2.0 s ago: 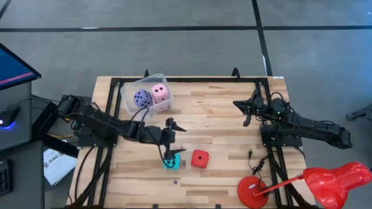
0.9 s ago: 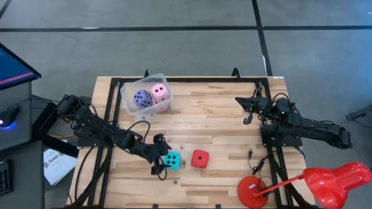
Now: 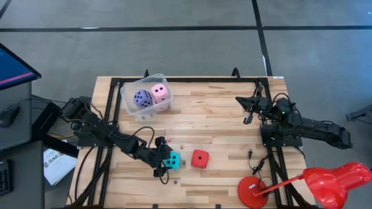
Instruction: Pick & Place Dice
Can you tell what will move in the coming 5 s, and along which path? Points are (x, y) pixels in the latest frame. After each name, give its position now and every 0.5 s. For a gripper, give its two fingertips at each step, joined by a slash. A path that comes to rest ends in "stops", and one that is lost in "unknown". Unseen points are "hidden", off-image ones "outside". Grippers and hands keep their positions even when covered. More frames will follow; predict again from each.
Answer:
large turquoise die: (172, 161) (172, 161) (172, 161) (172, 161) (172, 160) (173, 157) (172, 150) (164, 127) (155, 103) (148, 90) (140, 83)
robot's left gripper: (173, 151)/(173, 167) (173, 152)/(172, 168) (172, 154)/(172, 170) (172, 153)/(172, 169) (172, 153)/(172, 169) (172, 154)/(172, 169) (173, 145)/(174, 160) (167, 127)/(170, 142) (149, 98)/(161, 109) (141, 85)/(155, 93) (133, 80)/(148, 85)

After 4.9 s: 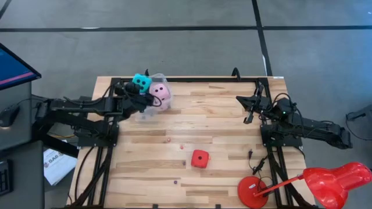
large turquoise die: (141, 84) (135, 82) (135, 85) (136, 87) (136, 88) (136, 89) (136, 89) (136, 89) (136, 89) (136, 92) (137, 97)

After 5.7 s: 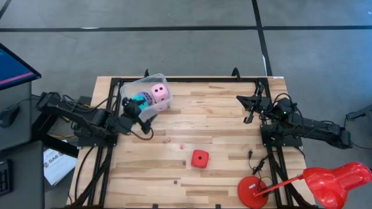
robot's left gripper: (147, 100)/(157, 113) (168, 121)/(172, 138) (171, 125)/(175, 141) (172, 125)/(176, 142) (173, 125)/(178, 141) (166, 128)/(171, 143) (164, 132)/(168, 146) (166, 133)/(170, 146) stops

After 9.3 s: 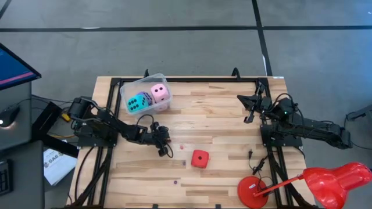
tiny pink die: (169, 140) (164, 122) (151, 98) (143, 87) hidden hidden hidden hidden hidden hidden hidden
robot's left gripper: (169, 139)/(170, 142) (168, 123)/(169, 125) (153, 96)/(155, 98) (141, 84)/(144, 85) (143, 86)/(148, 88) (158, 98)/(162, 102) (174, 122)/(175, 126) (174, 122)/(176, 126) (174, 118)/(176, 122) (175, 119)/(176, 122) (178, 130)/(179, 134)
robot's right gripper: (237, 96)/(237, 96) (237, 96)/(237, 96) (237, 96)/(237, 96) (237, 96)/(237, 96) (237, 96)/(237, 96) (237, 96)/(237, 96) (238, 95)/(238, 95) (238, 96)/(238, 96) (237, 96)/(237, 96) (236, 99)/(236, 99) (239, 105)/(239, 105)

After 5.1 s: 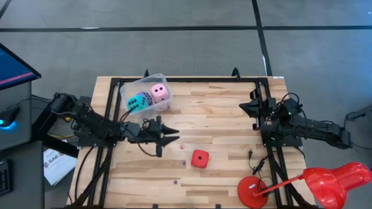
robot's left gripper: (179, 132)/(180, 137) (187, 136)/(188, 140) (183, 142)/(184, 146) (181, 147)/(182, 151) (183, 145)/(183, 151) (183, 144)/(184, 152) (181, 142)/(183, 150) stops

